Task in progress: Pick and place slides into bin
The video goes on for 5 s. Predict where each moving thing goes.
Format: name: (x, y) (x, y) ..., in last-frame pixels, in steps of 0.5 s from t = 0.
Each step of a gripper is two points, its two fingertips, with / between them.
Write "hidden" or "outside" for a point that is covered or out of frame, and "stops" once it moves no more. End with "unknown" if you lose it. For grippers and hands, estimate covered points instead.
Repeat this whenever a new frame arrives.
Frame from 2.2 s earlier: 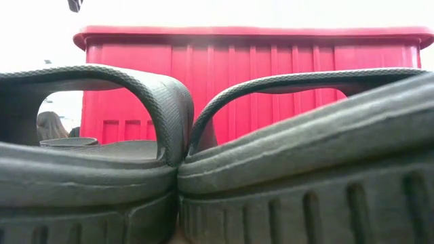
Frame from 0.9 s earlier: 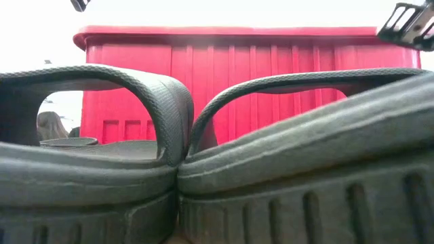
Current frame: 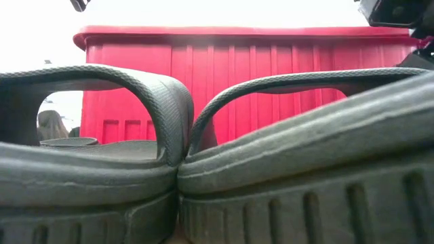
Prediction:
left gripper: (78, 11)/(83, 11) (78, 11)/(83, 11) (78, 11)/(83, 11) (78, 11)/(83, 11) (77, 11)/(82, 12) (75, 13)/(81, 13) (74, 14)/(80, 15) (73, 16)/(79, 17) (73, 17)/(78, 18) (71, 19)/(76, 20) (70, 20)/(74, 22)
right gripper: (427, 115)/(433, 98) (427, 111)/(433, 100) (427, 85)/(433, 79) (427, 51)/(433, 44) outside outside outside outside (248, 71)/(256, 71) (258, 94)/(266, 94) (269, 108)/(277, 108)

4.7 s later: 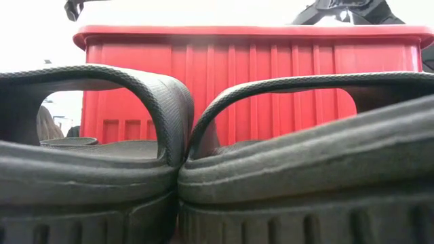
right gripper: (264, 102)/(273, 102) (271, 112)/(279, 112) (271, 112)/(279, 112) (268, 112)/(278, 112) (258, 102)/(271, 102) (252, 94)/(267, 94) (253, 93)/(269, 93) (259, 97)/(277, 97) (261, 98)/(279, 98) stops

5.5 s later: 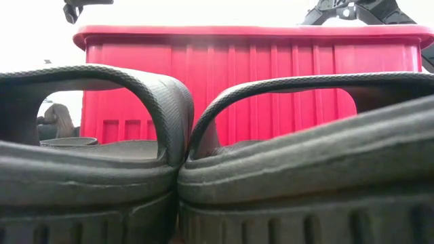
right gripper: (264, 102)/(285, 102) (264, 102)/(285, 102) (261, 102)/(289, 102) (257, 102)/(294, 102) (250, 90)/(291, 90) (241, 76)/(285, 76) outside outside outside outside outside

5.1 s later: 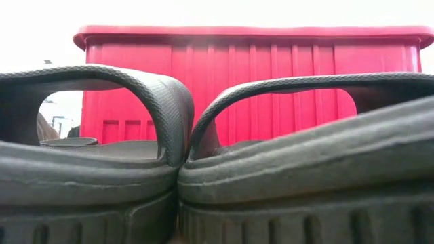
black slide sandal: (324, 175) (324, 175) (324, 175) (319, 175) (312, 168) (282, 1) hidden (262, 14) (243, 22) (234, 27) (230, 33)
left gripper: outside outside outside outside outside outside outside (81, 8)/(142, 26) (122, 2)/(156, 8) (164, 4)/(187, 1) (199, 9)/(202, 0)
right gripper: outside (366, 8)/(400, 0) (340, 91)/(383, 28) (340, 127)/(392, 61) (342, 98)/(351, 79) outside outside (281, 9)/(285, 1) (256, 19)/(258, 12) (244, 26)/(245, 19) (241, 30)/(242, 22)

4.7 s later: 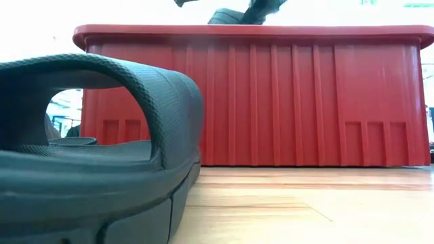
black slide sandal: (232, 28) (229, 37) (209, 28) (210, 24) (206, 24) (182, 45) hidden hidden hidden hidden hidden
red plastic bin: (255, 96) (255, 96) (255, 96) (255, 96) (255, 96) (255, 96) (255, 96) (253, 96) (245, 96) (241, 96) (241, 96)
left gripper: (180, 6)/(201, 0) (212, 10)/(203, 0) (198, 15)/(201, 1) (205, 18)/(207, 4) (202, 22)/(206, 14) (176, 35)/(186, 28) (167, 59)/(175, 54) (155, 82)/(164, 78) (140, 97)/(158, 94) (135, 100)/(165, 97) (133, 93)/(174, 90)
right gripper: (241, 28)/(243, 22) (240, 31)/(241, 23) (221, 22)/(218, 17) (221, 12)/(218, 7) (224, 12)/(222, 4) (250, 12)/(248, 3) (271, 7)/(272, 1) (293, 5)/(296, 2) (308, 10)/(313, 10) stops

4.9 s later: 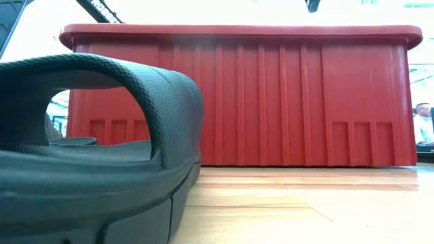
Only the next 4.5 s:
left gripper: (132, 95)/(173, 91) (135, 86)/(178, 82) (138, 76)/(182, 73) (130, 33)/(170, 31) (123, 1)/(159, 0) outside outside outside (70, 25)/(115, 78) (48, 64)/(105, 117)

